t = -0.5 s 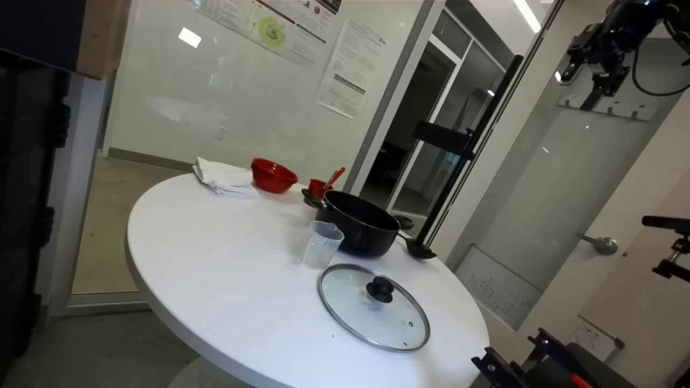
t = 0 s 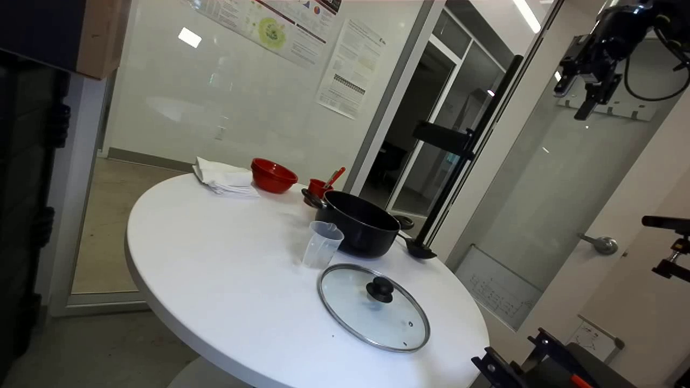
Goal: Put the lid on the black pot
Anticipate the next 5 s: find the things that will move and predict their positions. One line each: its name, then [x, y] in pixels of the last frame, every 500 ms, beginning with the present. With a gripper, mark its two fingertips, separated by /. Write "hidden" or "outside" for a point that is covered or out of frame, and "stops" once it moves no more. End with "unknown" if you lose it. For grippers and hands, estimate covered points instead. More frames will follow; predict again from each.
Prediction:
glass lid with black knob: [374, 306] [374, 306] [374, 306] [374, 306] [374, 306] [374, 306] [374, 306] [374, 306] [374, 306] [377, 301] [385, 270]
gripper: [579, 119]/[558, 99] [536, 155]/[516, 147] [501, 205]/[480, 208] [498, 224]/[477, 230] [482, 238]/[456, 241] [450, 243]/[423, 246] [410, 255]/[383, 260] [395, 278]/[368, 284] [391, 290]/[373, 296] [392, 284]/[378, 288] [399, 255]/[385, 255]

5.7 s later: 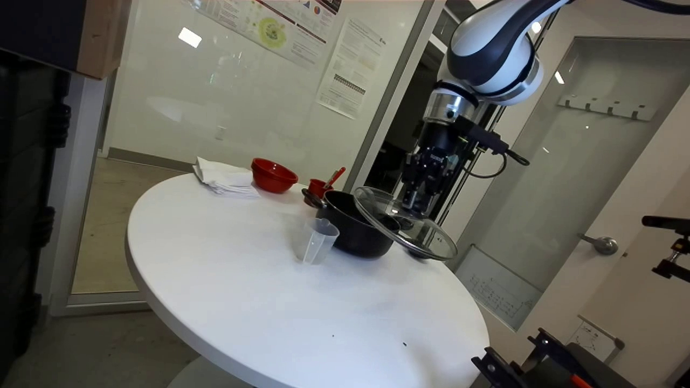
glass lid with black knob: [405, 223] [411, 206] [416, 190] [400, 201] [378, 188] [371, 194] [364, 203] [360, 206] [364, 208] stops
gripper: [421, 212]/[407, 209] [439, 190]/[425, 186] [431, 182]/[417, 178] [414, 195]/[401, 192] [393, 184]/[380, 180] [383, 182]/[370, 178] [379, 195]/[366, 191] [373, 200]/[360, 196] [379, 203]/[366, 199] [390, 207]/[368, 201] [384, 194]/[362, 188]

